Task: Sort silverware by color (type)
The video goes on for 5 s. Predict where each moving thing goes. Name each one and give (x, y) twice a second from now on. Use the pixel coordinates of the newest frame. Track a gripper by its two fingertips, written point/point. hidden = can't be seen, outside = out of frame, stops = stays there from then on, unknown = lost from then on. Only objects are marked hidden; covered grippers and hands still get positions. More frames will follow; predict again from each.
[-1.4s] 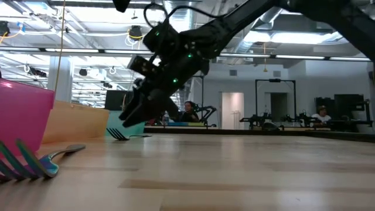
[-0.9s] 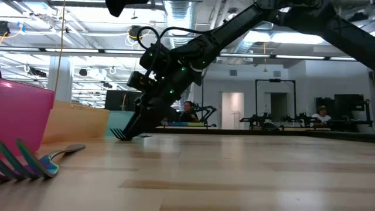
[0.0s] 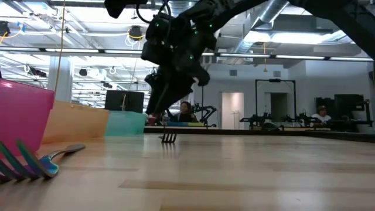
black fork: (168, 138) (167, 138) (166, 138) (166, 138) (166, 138) (165, 138) (164, 130) (189, 98) (199, 34) (179, 16) (175, 13)
robot's left gripper: (147, 1)/outside (146, 3)/outside (146, 3)/outside (146, 4)/outside (146, 4)/outside (146, 4)/outside (146, 5)/outside outside outside (168, 2)/outside outside
robot's right gripper: (157, 113)/(150, 113) (158, 119)/(163, 118) (166, 134)/(175, 131) (164, 135)/(174, 134) (162, 128)/(172, 126) (159, 140)/(169, 138) (166, 135)/(167, 135) (183, 99)/(183, 99) (194, 32)/(194, 32) (172, 12)/(172, 13) (169, 6)/(169, 7)

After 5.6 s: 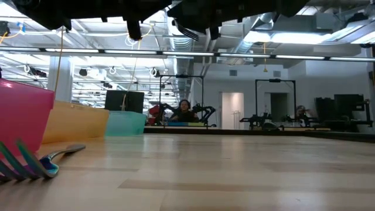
black fork: (175, 18) (175, 35) (169, 47) (127, 75) (115, 104) hidden hidden hidden hidden hidden hidden
robot's left gripper: outside (171, 14)/(171, 14) (175, 37)/(175, 37) (134, 75)/(134, 75) (119, 102)/(119, 102) (105, 122)/(105, 122) (105, 125)/(105, 125) (109, 121)/(107, 123) (145, 66)/(145, 64) outside outside
robot's right gripper: (168, 16)/(173, 23) (172, 27)/(179, 37) (184, 54)/(191, 59) (193, 71)/(199, 74) (197, 76)/(203, 79) (204, 89)/(209, 90) (204, 90)/(210, 91) (205, 90)/(210, 91) (178, 51)/(177, 55) (119, 62)/(116, 66) (64, 96)/(64, 102)

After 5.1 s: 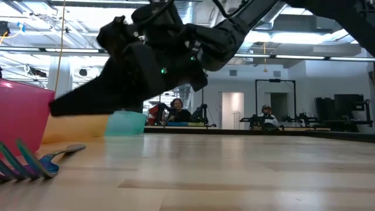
iridescent rainbow fork: (37, 162) (40, 160) (84, 154) (161, 142) (176, 140) (176, 140) (176, 140) (177, 140) (179, 140) (188, 136) (223, 116)
robot's left gripper: outside outside outside outside (149, 8)/(148, 3) (149, 8)/(148, 3) (150, 9)/(149, 4) (150, 10)/(149, 6) (150, 10)/(149, 7) (151, 9)/(150, 5) (152, 7)/(151, 3)
robot's right gripper: (59, 102)/(59, 108) (78, 142)/(82, 137) (126, 164)/(128, 158) (168, 130)/(169, 126) (186, 125)/(176, 119) (188, 133)/(173, 126) (185, 132)/(171, 127) (192, 142)/(179, 137) (193, 146)/(192, 146) (193, 138)/(192, 138) (218, 117)/(217, 117)

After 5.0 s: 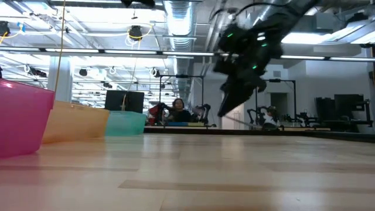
iridescent rainbow fork: (223, 116) (214, 55) (212, 44) (212, 42) (203, 35) (184, 50) (163, 124) stops
robot's left gripper: (152, 7)/(151, 3) outside (186, 15)/(189, 11) (194, 26)/(198, 22) (192, 21)/(196, 16) (191, 23)/(196, 18) (178, 22)/(182, 18) (169, 32)/(173, 29) (153, 66)/(157, 65) (158, 87)/(161, 88) (163, 104)/(166, 107)
robot's right gripper: (218, 117)/(217, 117) (208, 50)/(208, 50) (204, 29)/(204, 29) (203, 35)/(203, 35) (206, 33)/(207, 33) (206, 37)/(206, 37) (203, 40)/(205, 39) (194, 65)/(198, 64) (190, 72)/(194, 71) (189, 87)/(193, 85) (203, 94)/(204, 92)

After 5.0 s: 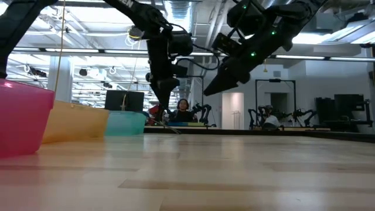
iridescent rainbow fork: (163, 124) (163, 124) (162, 124) (164, 122) (173, 101) (179, 37) (168, 2) (123, 3) (9, 9) hidden hidden
robot's left gripper: (163, 104)/(166, 107) (153, 108)/(156, 112) (147, 120)/(149, 125) (149, 122)/(149, 122) (161, 111)/(161, 111) (171, 52)/(171, 52) outside outside outside outside outside
robot's right gripper: (203, 94)/(204, 92) (208, 96)/(208, 94) (209, 96)/(208, 94) (209, 96)/(209, 94) (212, 99)/(212, 98) (224, 106)/(222, 105) stops

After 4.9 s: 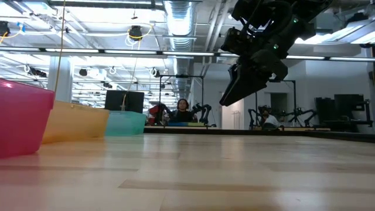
robot's right gripper: (224, 105)/(222, 104) (224, 105)/(221, 104) (224, 105)/(222, 104) (224, 105)/(222, 104) (224, 105)/(222, 104) (211, 87)/(209, 87) outside outside outside outside/(307, 2) (297, 31)/(296, 38)

